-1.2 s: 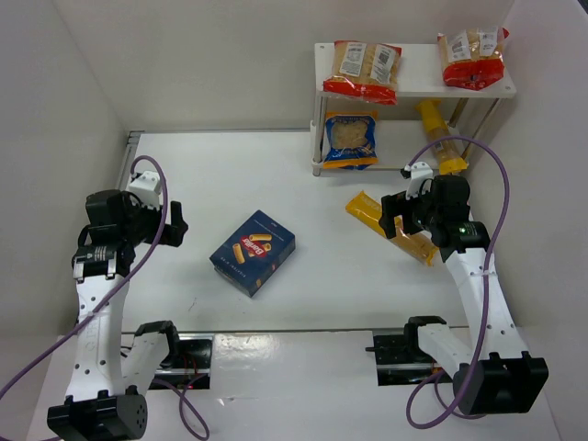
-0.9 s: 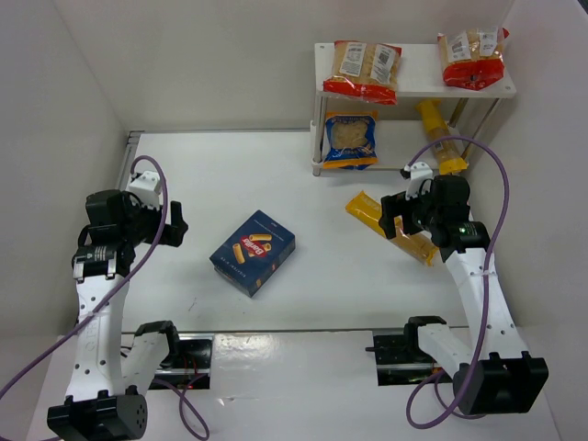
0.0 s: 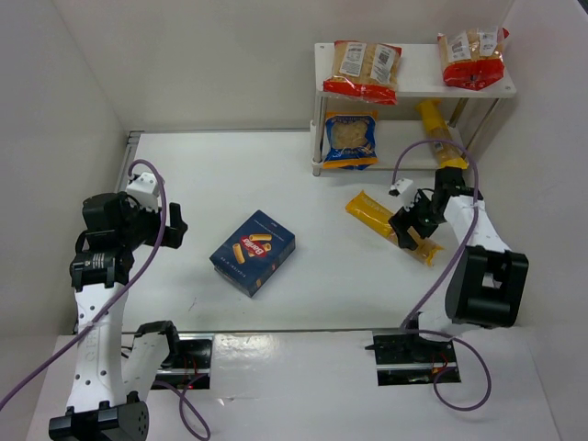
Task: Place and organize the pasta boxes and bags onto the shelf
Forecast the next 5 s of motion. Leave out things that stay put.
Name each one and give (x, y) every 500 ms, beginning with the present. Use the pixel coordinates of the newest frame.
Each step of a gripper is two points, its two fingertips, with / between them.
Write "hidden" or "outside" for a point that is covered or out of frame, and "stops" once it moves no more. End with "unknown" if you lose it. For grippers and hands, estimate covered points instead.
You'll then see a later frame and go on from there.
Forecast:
yellow spaghetti bag: (393, 228) (393, 228) (393, 228) (395, 224) (394, 219) (392, 217) (403, 204) (412, 192) (411, 182) (405, 168) (405, 152)
robot's right gripper: (400, 246)/(417, 226) (403, 250)/(418, 232) (400, 248)/(416, 231) (406, 242)/(414, 235) (402, 239)/(407, 234) (399, 228)/(405, 224) (407, 217)/(416, 213) (418, 215)/(427, 213) (415, 197)/(424, 196) (404, 181)/(413, 181) (403, 167)/(412, 167)

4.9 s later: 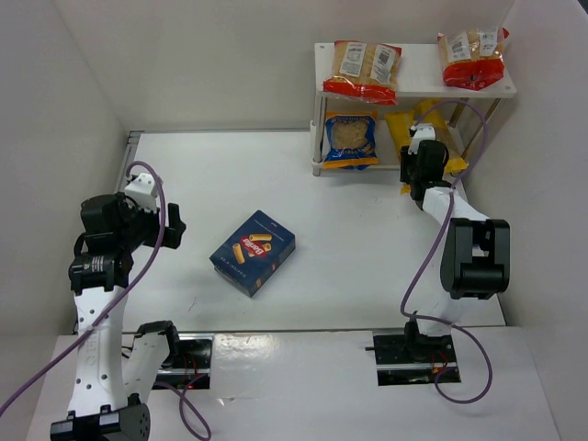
yellow spaghetti bag: (406, 152) (402, 150) (403, 140) stops
robot's right gripper: (404, 167)/(413, 167) (400, 164)/(408, 163) (399, 152)/(407, 151) (398, 150)/(407, 150) (398, 146)/(407, 146) (393, 142)/(413, 141) (399, 136)/(425, 137) (404, 157)/(435, 156) (403, 205)/(437, 204) (404, 210)/(438, 209) (404, 210)/(438, 209)

